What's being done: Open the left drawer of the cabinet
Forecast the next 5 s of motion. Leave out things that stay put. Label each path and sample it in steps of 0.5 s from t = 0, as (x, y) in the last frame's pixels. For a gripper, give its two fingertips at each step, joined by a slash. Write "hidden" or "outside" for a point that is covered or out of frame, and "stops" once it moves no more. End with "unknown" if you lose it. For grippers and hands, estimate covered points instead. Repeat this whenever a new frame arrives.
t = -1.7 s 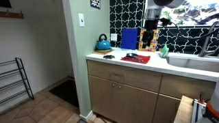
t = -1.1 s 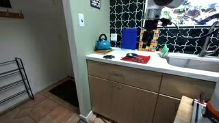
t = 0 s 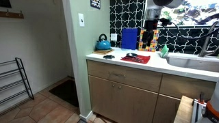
gripper: (148, 46)/(144, 49) (142, 49)/(136, 54) (134, 55)/(128, 60) (128, 63)/(123, 69) (128, 64)/(123, 70) (126, 66)/(122, 73) (123, 70)/(119, 77) (121, 72)/(117, 79) (120, 73)/(116, 79) (118, 74)/(116, 78) (117, 75)/(117, 76)

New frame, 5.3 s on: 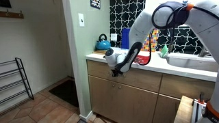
gripper: (117, 75)/(117, 76) (116, 75)/(116, 76) (112, 76)/(112, 77) (103, 79)/(102, 80) (110, 73)/(107, 77) (117, 69)/(113, 76) (117, 70)/(113, 77) (118, 72)/(115, 80) (117, 73)/(114, 80) (116, 75)/(115, 78) (116, 75)/(115, 76)

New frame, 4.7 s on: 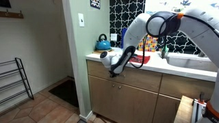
wooden cutlery drawer with metal handle: (121, 75) (121, 75) (120, 78) (118, 81) (117, 84) (117, 83) stops
gripper: (116, 75)/(115, 76) (115, 76)/(115, 77) (113, 78)/(113, 79) (108, 84)/(107, 85) (104, 83)/(102, 88) (105, 72)/(101, 82) (109, 63)/(105, 72) (113, 66)/(109, 69) (111, 70)/(110, 71) (109, 72)/(109, 72) (108, 72)/(108, 72)

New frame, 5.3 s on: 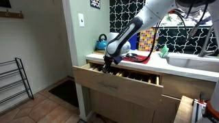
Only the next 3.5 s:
wooden cutlery drawer with metal handle: (117, 84) (115, 87) (113, 90) (111, 92) (110, 94) stops
gripper: (105, 73)/(105, 73) (99, 78)/(99, 78) (92, 83)/(92, 83) (87, 86)/(87, 86) (85, 88)/(85, 88) (91, 81)/(91, 82) (106, 69)/(103, 72) (116, 60)/(111, 63)

